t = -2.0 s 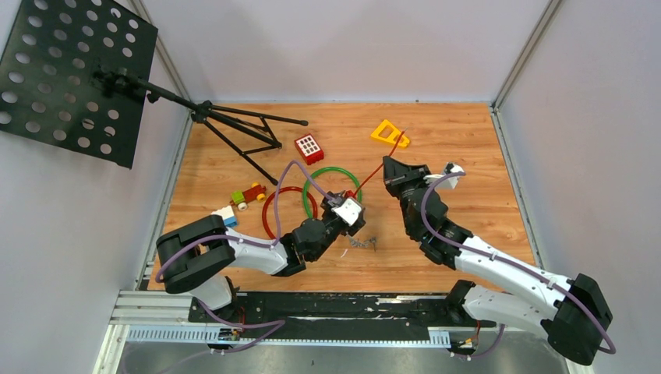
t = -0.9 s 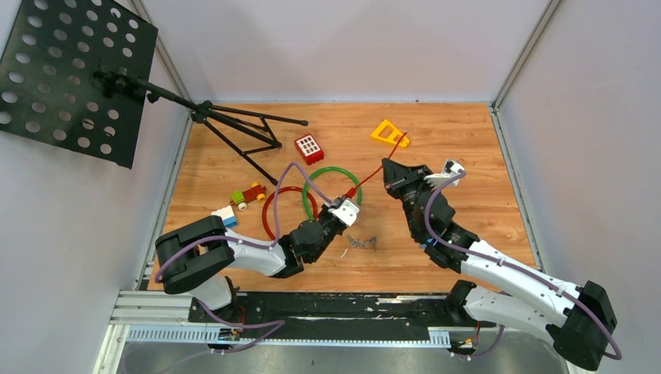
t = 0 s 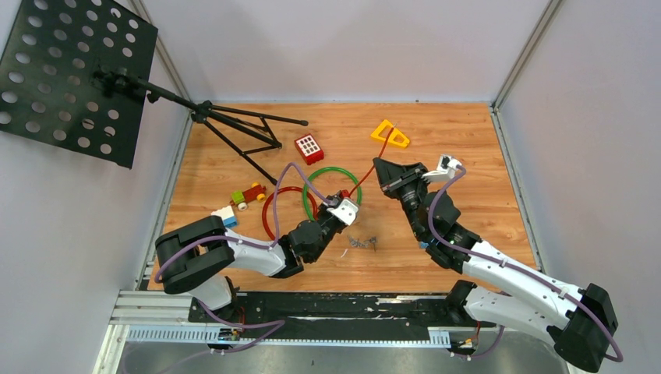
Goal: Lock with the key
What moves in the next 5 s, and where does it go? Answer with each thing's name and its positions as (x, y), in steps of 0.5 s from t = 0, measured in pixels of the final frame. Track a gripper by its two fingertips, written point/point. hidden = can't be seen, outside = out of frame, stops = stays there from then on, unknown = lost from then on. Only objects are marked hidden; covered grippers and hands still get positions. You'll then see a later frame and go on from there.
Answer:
robot's right gripper: (375, 159)/(376, 160) (373, 160)/(374, 161) (379, 155)/(394, 155) (365, 169)/(382, 157) (345, 176)/(352, 169) (345, 172)/(346, 172) (346, 168)/(347, 167) (344, 164)/(345, 164) (343, 165)/(346, 163) (344, 176)/(355, 167) (369, 177)/(383, 166)

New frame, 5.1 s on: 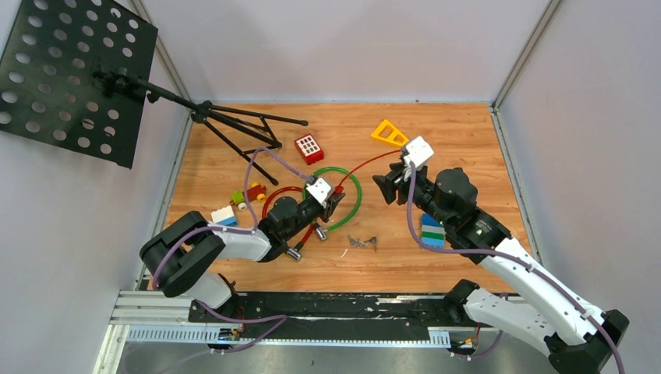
red padlock with thin cable: (359, 169) (378, 186) (376, 193) (371, 195) (366, 194) (360, 192) (351, 192) (342, 192) stops
robot's left gripper: (341, 189)/(345, 193) (357, 201)/(360, 206) stops
robot's right gripper: (374, 176)/(388, 165) (408, 178)/(424, 164) (403, 196)/(409, 177) (409, 194)/(414, 179) (410, 183)/(412, 179) (390, 166)/(391, 165) (345, 171)/(346, 170) (342, 176)/(343, 175) stops

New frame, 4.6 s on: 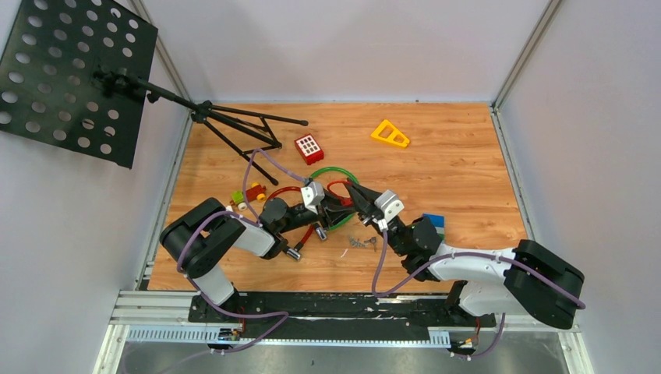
red padlock with thin cable: (341, 193) (339, 195) (337, 196) (334, 197) (331, 195) (329, 193) (329, 193) (329, 193) (329, 197) (328, 200) (327, 203)
robot's left gripper: (357, 203)/(359, 208) (357, 204)/(359, 209) (355, 204)/(357, 209) (350, 201)/(352, 206) (350, 200)/(352, 205) (350, 200)/(352, 205) (350, 201)/(352, 205) (350, 201)/(352, 206) (350, 201)/(352, 206) (344, 208)/(346, 212) (340, 207)/(342, 211)
robot's right gripper: (344, 180)/(345, 179) (342, 181)/(343, 180) (340, 182)/(341, 181) (338, 191)/(339, 190) (332, 180)/(333, 179) (330, 178)/(331, 177) (329, 176)/(330, 175) (331, 180)/(332, 179) (334, 184)/(335, 183) (334, 194)/(335, 192) (329, 194)/(330, 193)

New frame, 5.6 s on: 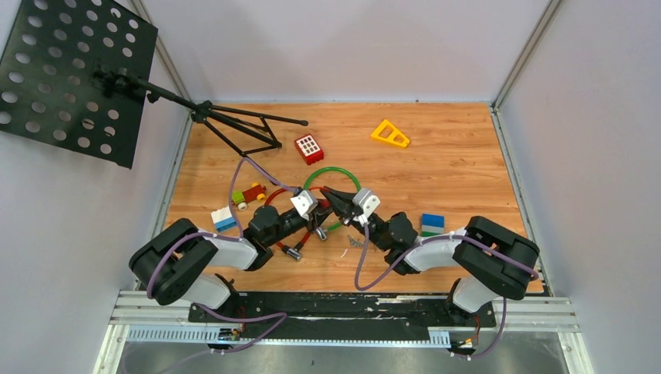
red padlock with thin cable: (320, 198) (316, 200) (317, 199) (318, 197) (318, 196) (318, 196) (317, 188) (315, 177) (313, 166) (306, 136) (287, 136)
robot's left gripper: (334, 202)/(337, 206) (328, 203)/(331, 207) (329, 202)/(333, 206) (331, 195)/(334, 200) (332, 196)/(335, 200) (333, 196)/(336, 201) (330, 201)/(333, 205) (330, 194)/(333, 198) (332, 168)/(336, 171) (342, 134)/(345, 137) (329, 138)/(329, 141)
robot's right gripper: (321, 189)/(322, 188) (313, 190)/(314, 189) (314, 200)/(321, 192) (320, 203)/(332, 188) (322, 194)/(330, 185) (319, 186)/(321, 184) (319, 192)/(322, 189) (327, 197)/(337, 186) (361, 208)/(388, 199) (391, 210)/(414, 203) (380, 201)/(391, 189)

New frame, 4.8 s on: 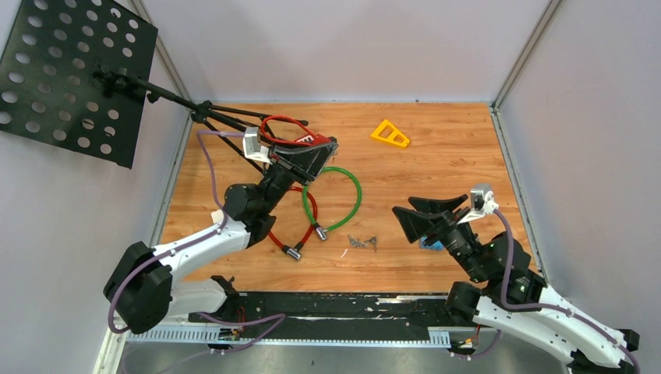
red padlock with thin cable: (295, 133) (276, 139) (279, 145) (275, 148) (298, 143) (329, 137) (330, 137) (332, 137) (335, 140) stops
robot's left gripper: (335, 139)/(336, 142) (318, 140)/(317, 145) (322, 147)/(321, 153) (318, 148)/(318, 154) (340, 149)/(340, 155) (369, 156)/(368, 161) stops
robot's right gripper: (393, 208)/(407, 199) (370, 179)/(376, 172) (346, 161)/(350, 157) (331, 155)/(333, 153) (346, 150)/(355, 139) (350, 151)/(362, 133) (333, 139)/(347, 122) (339, 132)/(341, 129) (342, 133)/(343, 131) stops

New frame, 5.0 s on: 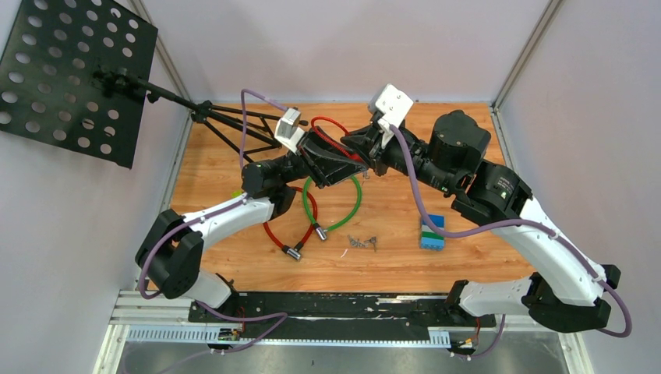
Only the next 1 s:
robot's right gripper: (344, 136)/(346, 134) (347, 146)/(348, 144) (368, 158)/(378, 146)

